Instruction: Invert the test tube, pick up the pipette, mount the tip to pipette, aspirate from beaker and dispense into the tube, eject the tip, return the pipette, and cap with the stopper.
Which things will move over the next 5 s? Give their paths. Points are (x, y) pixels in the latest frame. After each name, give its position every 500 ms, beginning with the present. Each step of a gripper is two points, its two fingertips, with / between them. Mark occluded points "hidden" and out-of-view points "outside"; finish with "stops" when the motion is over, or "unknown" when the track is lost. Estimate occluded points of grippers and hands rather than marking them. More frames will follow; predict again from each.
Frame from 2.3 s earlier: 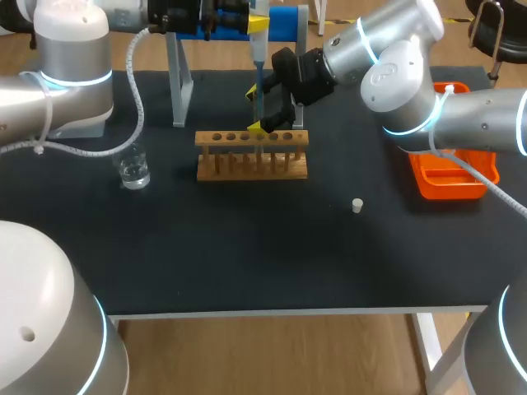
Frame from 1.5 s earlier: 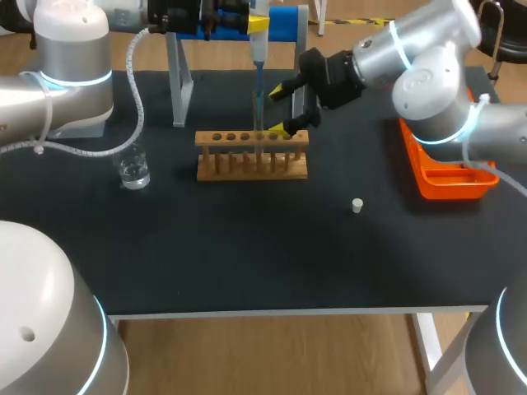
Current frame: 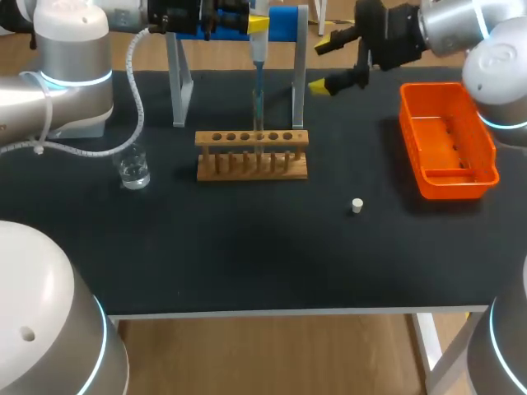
robot's right gripper: (308, 87)/(312, 54) (315, 49)/(319, 17) outside outside outside outside outside outside outside outside outside

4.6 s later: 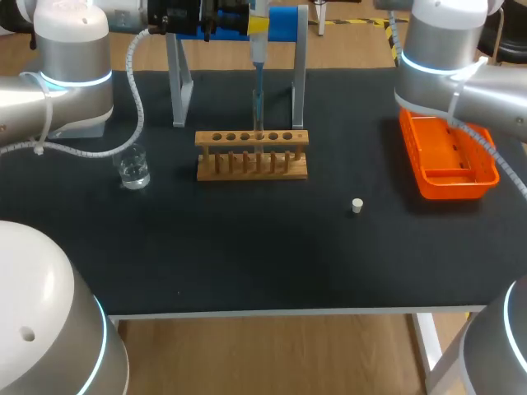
robot's right gripper: outside outside outside outside outside (307, 4)/outside (338, 74)/(336, 39) (312, 93)/(309, 59) (280, 105)/(276, 75) (262, 119)/(258, 91) (250, 132)/(248, 104)

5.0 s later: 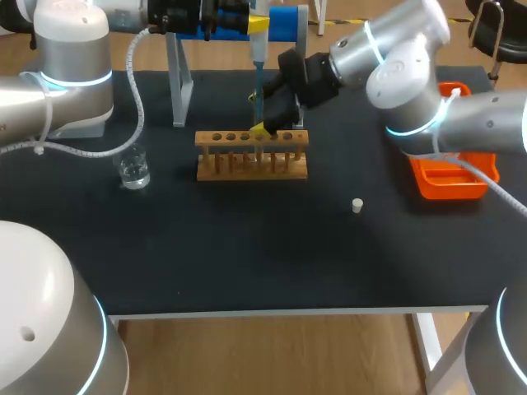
white and blue pipette: (259, 35) (259, 35) (259, 35) (260, 35) (260, 30) (261, 26) (264, 22) (267, 16) (267, 11) (268, 5) (256, 4)
robot's left gripper: (269, 12)/(269, 20) (269, 12)/(269, 20) (269, 12)/(269, 20) (269, 12)/(269, 20) (270, 11)/(270, 18) (272, 3)/(273, 11) outside/(277, 6) outside/(280, 1) outside outside outside

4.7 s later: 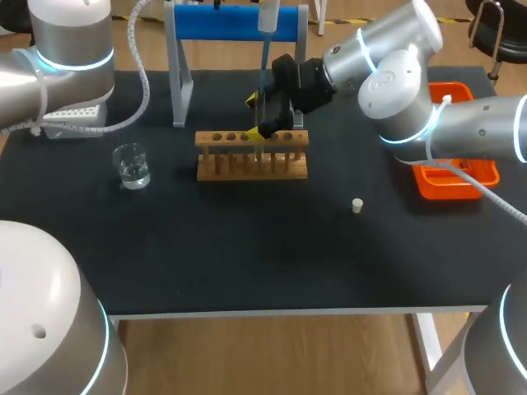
white and blue pipette: (268, 3) (247, 5) (230, 37) (230, 75) (240, 105) (248, 115) (249, 113) (248, 109) stops
robot's left gripper: outside outside (239, 6)/(241, 15) (235, 62)/(238, 72) (245, 85)/(248, 96) (257, 87)/(259, 98) (260, 91)/(262, 101) (257, 83)/(259, 93) stops
robot's right gripper: (245, 136)/(245, 108) (245, 136)/(245, 108) (245, 136)/(245, 108) (245, 136)/(245, 108) (245, 136)/(245, 108) (245, 136)/(245, 108) (245, 136)/(245, 108) (245, 136)/(245, 108) (245, 136)/(245, 108) (268, 133)/(269, 105) (293, 136)/(290, 105)

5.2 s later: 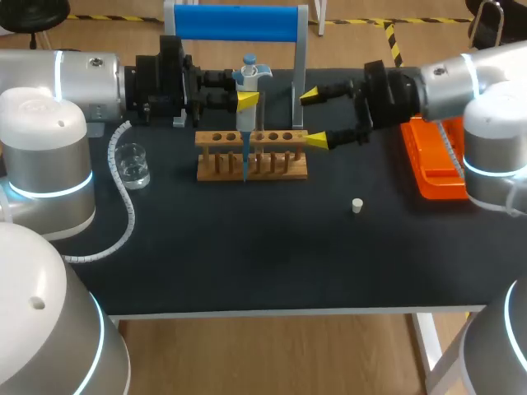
white and blue pipette: (247, 108) (247, 108) (247, 108) (247, 108) (247, 108) (247, 108) (246, 107) (257, 105) (288, 94) (326, 83) (340, 81)
robot's left gripper: (256, 84)/(258, 94) (256, 84)/(258, 94) (256, 84)/(258, 94) (256, 84)/(258, 94) (256, 84)/(258, 94) (256, 84)/(258, 94) (256, 83)/(258, 93) (255, 78)/(260, 99) (253, 71)/(261, 107) stops
robot's right gripper: (302, 139)/(297, 104) (297, 141)/(290, 106) (274, 131)/(271, 101) (252, 126)/(251, 103) (239, 121)/(239, 101) (229, 118)/(230, 102) (227, 115)/(227, 106) (232, 116)/(232, 106) (271, 105)/(269, 96) (319, 91)/(315, 82) (324, 91)/(320, 82)

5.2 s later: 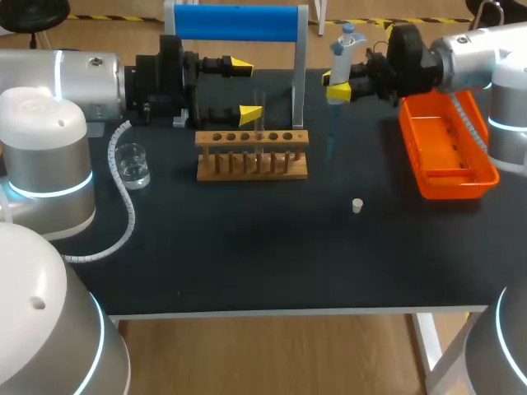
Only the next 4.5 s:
white and blue pipette: (340, 81) (392, 63) (436, 53) (468, 56) (485, 61) (483, 67) stops
robot's left gripper: (253, 71)/(261, 107) (253, 71)/(261, 107) (253, 71)/(261, 107) (253, 71)/(261, 107) (253, 71)/(261, 107) (253, 71)/(261, 107) (253, 71)/(261, 107) (253, 71)/(261, 107) (254, 71)/(261, 107) (300, 39)/(313, 74)
robot's right gripper: (324, 91)/(320, 82) (366, 74)/(361, 65) (434, 54)/(429, 45) (470, 55)/(465, 46) (472, 69)/(467, 61) (467, 76)/(462, 67) stops

